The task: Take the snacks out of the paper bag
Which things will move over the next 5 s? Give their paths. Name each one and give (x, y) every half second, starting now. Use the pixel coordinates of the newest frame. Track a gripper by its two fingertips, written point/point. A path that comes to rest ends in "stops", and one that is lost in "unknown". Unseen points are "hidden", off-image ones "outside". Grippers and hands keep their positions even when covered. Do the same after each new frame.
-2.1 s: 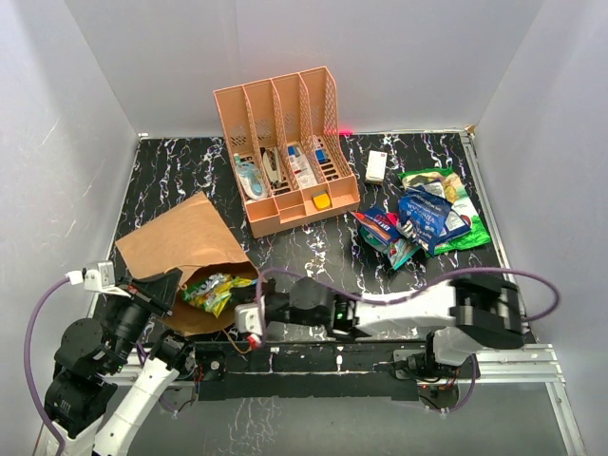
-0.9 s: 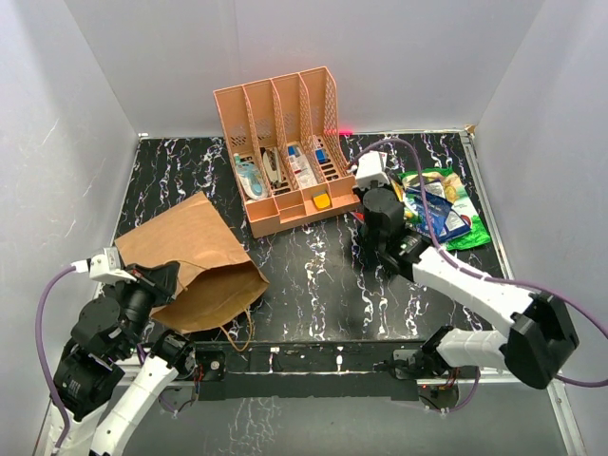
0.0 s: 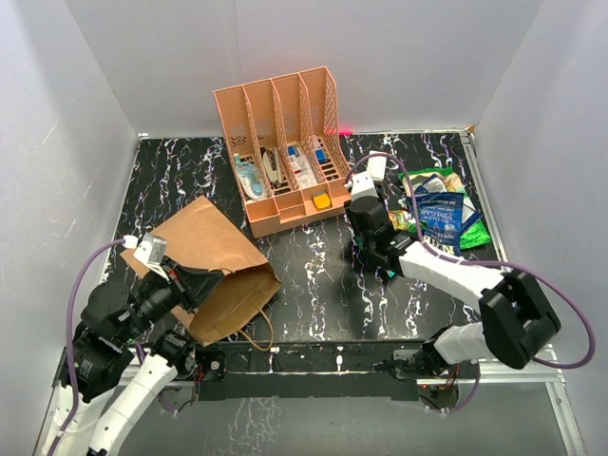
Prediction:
brown paper bag: (204, 269) (208, 272) (235, 289) (228, 301) (216, 288) (215, 285) (215, 287) (217, 287) (219, 290) (220, 288) (220, 276)
robot's left gripper: (222, 272)/(223, 272) (222, 272)/(223, 272) (242, 269)/(243, 270) (220, 295)/(220, 296) (214, 293)/(215, 294) (212, 281)/(214, 282) (216, 286)/(218, 287) (224, 286)/(225, 287) (230, 288)/(230, 289) (226, 287)/(227, 288) (215, 270)/(216, 270)
robot's right gripper: (362, 216)/(375, 212) (318, 227)/(337, 210) (258, 324)/(256, 297) (238, 337)/(231, 313) (212, 326)/(206, 303) (234, 336)/(229, 313) (222, 318)/(215, 299) (189, 317)/(179, 297) (170, 313)/(162, 293) (171, 302)/(169, 298) (214, 287)/(213, 285)

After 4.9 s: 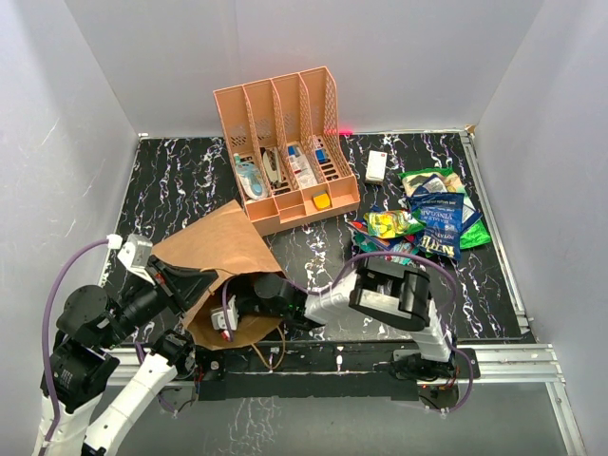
brown paper bag: (220, 276) (219, 277) (215, 274) (211, 276) (210, 278) (207, 277) (209, 277) (215, 277) (217, 275) (221, 271) (224, 264)
small blue snack bar: hidden hidden hidden hidden hidden hidden hidden hidden (225, 294) (263, 270) (302, 229)
robot's left gripper: (216, 271)/(217, 272) (214, 271)/(215, 272) (222, 273)/(223, 274) (225, 273)/(226, 274) (228, 274)/(229, 275) (231, 275)/(232, 276) (227, 275)/(228, 276) (212, 267)/(213, 267) (210, 257)/(211, 258) (208, 228)/(210, 228) (206, 168)/(208, 168)
robot's right gripper: (213, 286)/(213, 284) (212, 299)/(208, 284) (208, 294)/(203, 277) (221, 310)/(217, 284) (213, 309)/(211, 287) (194, 303)/(191, 281) (186, 274)/(186, 266) (209, 279)/(210, 276) (235, 302)/(236, 298) (273, 282)/(274, 277) (309, 224)/(312, 221)

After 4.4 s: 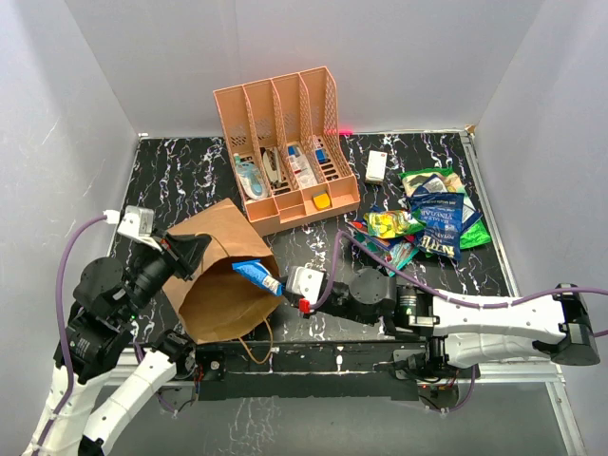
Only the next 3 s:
brown paper bag: (220, 272) (224, 265) (227, 258) (228, 258) stops
small blue snack bar: (257, 276) (296, 235) (335, 193) (342, 205) (341, 232) (339, 258) (339, 259)
robot's left gripper: (208, 234)/(209, 235) (209, 170)/(211, 169) (159, 213)/(161, 211) (164, 229)/(176, 223) (141, 224)/(178, 213) (114, 182)/(162, 176) (96, 159)/(148, 163)
robot's right gripper: (269, 284)/(270, 280) (304, 231)/(307, 228) (344, 192)/(347, 191) (338, 249)/(341, 248) (338, 253)/(370, 252) (370, 186)/(409, 182) (465, 134)/(510, 133)

